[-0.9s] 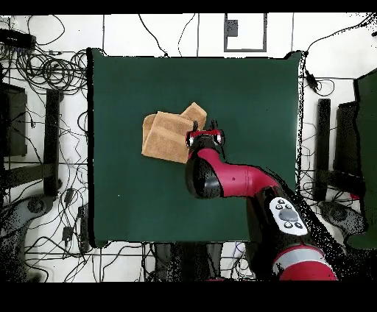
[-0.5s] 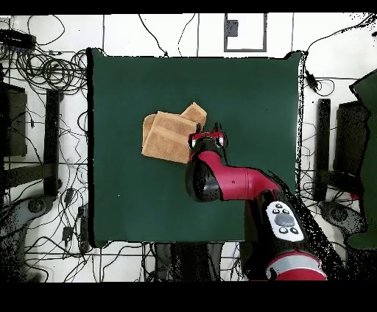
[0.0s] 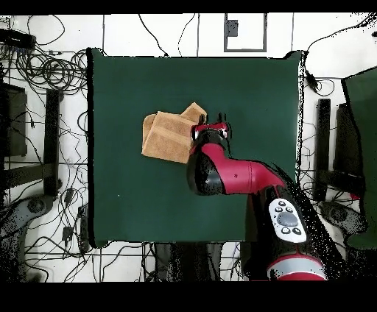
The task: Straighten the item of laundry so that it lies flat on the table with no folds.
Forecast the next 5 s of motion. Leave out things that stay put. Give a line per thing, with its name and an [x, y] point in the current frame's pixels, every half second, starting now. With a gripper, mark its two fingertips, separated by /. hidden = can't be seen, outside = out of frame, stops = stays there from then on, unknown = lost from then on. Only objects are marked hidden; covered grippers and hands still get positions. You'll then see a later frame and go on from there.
gripper: [206, 114]/[219, 113] [211, 109]/[224, 108] [209, 103]/[222, 103] [200, 103]/[212, 103] [190, 107]/[201, 107] [186, 107]/[197, 108] [184, 108]/[195, 109] [179, 106]/[190, 107] [176, 104]/[187, 104] stops

